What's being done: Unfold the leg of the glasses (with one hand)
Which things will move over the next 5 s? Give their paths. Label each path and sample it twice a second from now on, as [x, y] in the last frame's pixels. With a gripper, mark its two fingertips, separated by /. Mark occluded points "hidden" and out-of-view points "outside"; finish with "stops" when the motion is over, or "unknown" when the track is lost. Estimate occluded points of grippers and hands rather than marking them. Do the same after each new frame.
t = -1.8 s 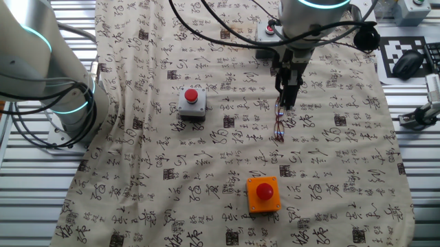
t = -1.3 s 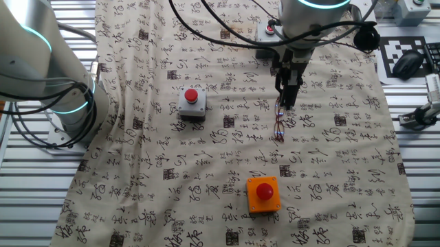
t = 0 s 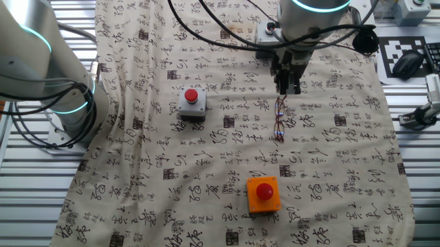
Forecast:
gripper: [279, 89]/[279, 93] [279, 91]/[279, 91] [278, 91]/[278, 91] [276, 92]/[276, 92] [278, 91]/[278, 91] [285, 90]/[285, 90] [296, 88]/[296, 88] [295, 87]/[295, 87] [293, 87]/[293, 87] [286, 89]/[289, 91] [276, 97]/[293, 103]

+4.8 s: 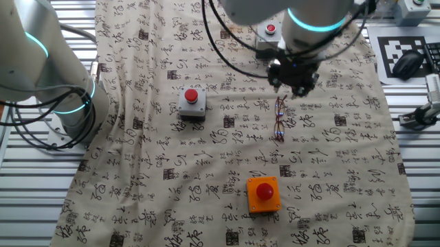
red-framed glasses: [280, 119] [280, 119] [280, 119] [280, 120] [280, 121] [279, 122] [278, 122] [277, 123] [275, 124] [273, 125] [279, 124]
gripper: [281, 95]/[289, 98] [274, 97]/[293, 104] [276, 96]/[293, 103] [279, 103]/[292, 107] [282, 105]/[288, 108] [276, 106]/[283, 109] [280, 107]/[280, 107] [280, 107]/[280, 107] [277, 109]/[278, 109] [275, 109]/[275, 109] [283, 106]/[283, 106]

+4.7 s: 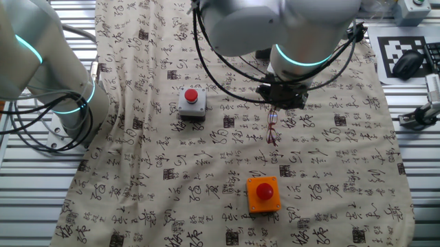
red-framed glasses: [272, 126] [284, 123] [288, 120] [288, 120] [288, 120] [290, 119] [291, 118] [291, 117] [291, 116] [292, 113] [293, 111]
gripper: [276, 108]/[276, 108] [289, 103]/[290, 103] [292, 100]/[293, 100] [291, 99]/[291, 99] [295, 97]/[295, 97] [295, 96]/[296, 96] [295, 94]/[296, 94] [296, 95]/[297, 95] [297, 92]/[297, 92] [299, 86]/[299, 86] [299, 86]/[299, 86]

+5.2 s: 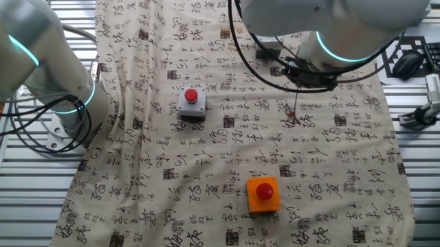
red-framed glasses: [293, 110] [295, 107] [295, 106] [295, 106] [294, 106] [294, 107] [294, 106] [290, 102] [291, 99] stops
gripper: [298, 85]/[299, 86] [301, 82]/[301, 82] [302, 80]/[302, 80] [301, 82]/[301, 82] [300, 82]/[301, 82] [300, 82]/[300, 82] [300, 80]/[300, 80] [297, 76]/[297, 76] stops

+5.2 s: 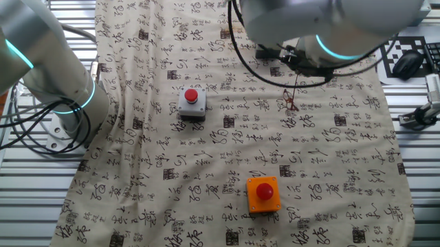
red-framed glasses: [291, 97] [291, 98] [291, 98] [291, 98] [291, 98] [291, 99] [291, 101] [291, 103] [302, 118] [309, 126] [309, 126]

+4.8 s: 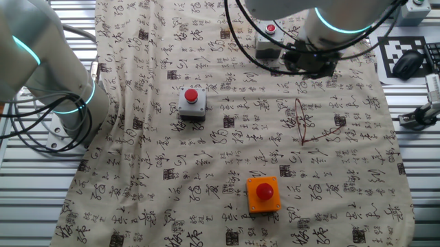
gripper: [294, 75]/[303, 78] [299, 81]/[300, 81] [298, 82]/[298, 82] [299, 89]/[299, 89] [309, 101]/[309, 101] [311, 104]/[311, 104] [312, 105]/[312, 105] [313, 108]/[313, 108] [309, 108]/[309, 108] stops

